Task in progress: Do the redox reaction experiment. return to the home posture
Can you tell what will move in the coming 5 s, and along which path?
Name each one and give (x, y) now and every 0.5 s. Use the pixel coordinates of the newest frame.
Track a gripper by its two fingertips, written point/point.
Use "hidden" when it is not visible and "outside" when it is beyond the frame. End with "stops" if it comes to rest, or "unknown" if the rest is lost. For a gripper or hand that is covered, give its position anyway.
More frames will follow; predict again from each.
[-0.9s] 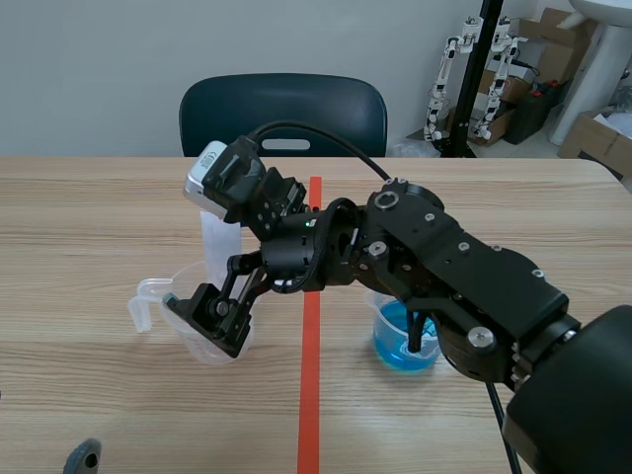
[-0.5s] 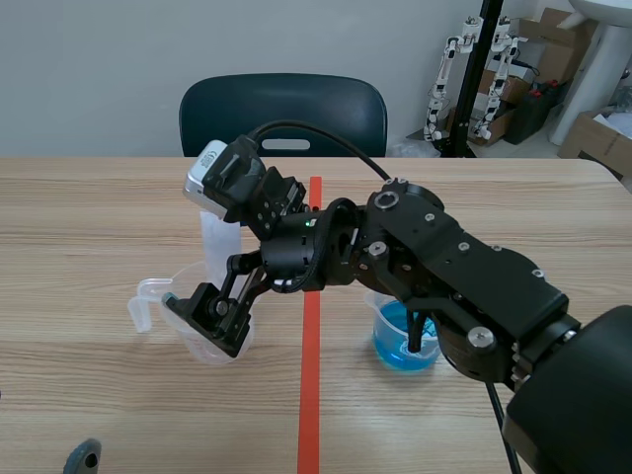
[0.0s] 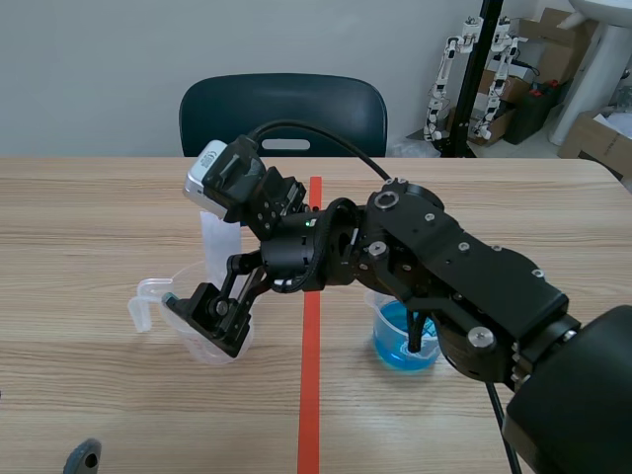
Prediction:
robot's left gripper: outside/(78, 446) outside outside outside outside outside outside/(5, 357) outside/(6, 350) outside/(72, 356) outside/(81, 345) outside/(81, 345)
robot's right gripper: (175, 290)/(226, 218) (170, 239)/(223, 171) (127, 170)/(195, 96) (208, 34)/outside (334, 66)/(424, 1) (406, 159)/(503, 82) (484, 176)/(593, 105) (473, 321)/(573, 231) (476, 334)/(575, 241) (497, 303)/(605, 217) (483, 254)/(601, 164)

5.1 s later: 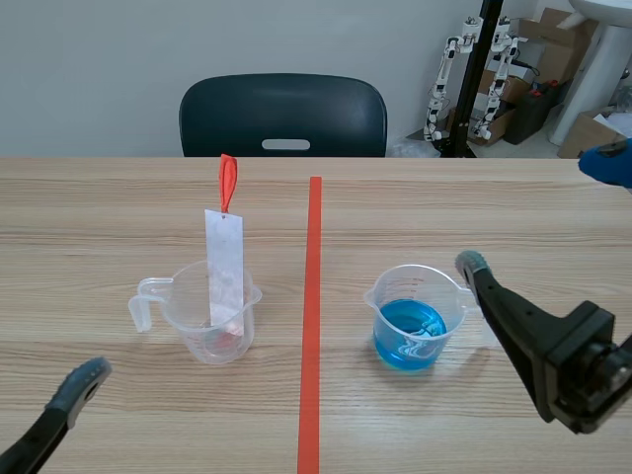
robot's right gripper: (483, 254)/(601, 164) (484, 262)/(601, 173) (497, 284)/(608, 200) (497, 283)/(608, 200) (497, 284)/(608, 200) (504, 305)/(610, 223) (504, 305)/(610, 223) (507, 310)/(610, 217) stops

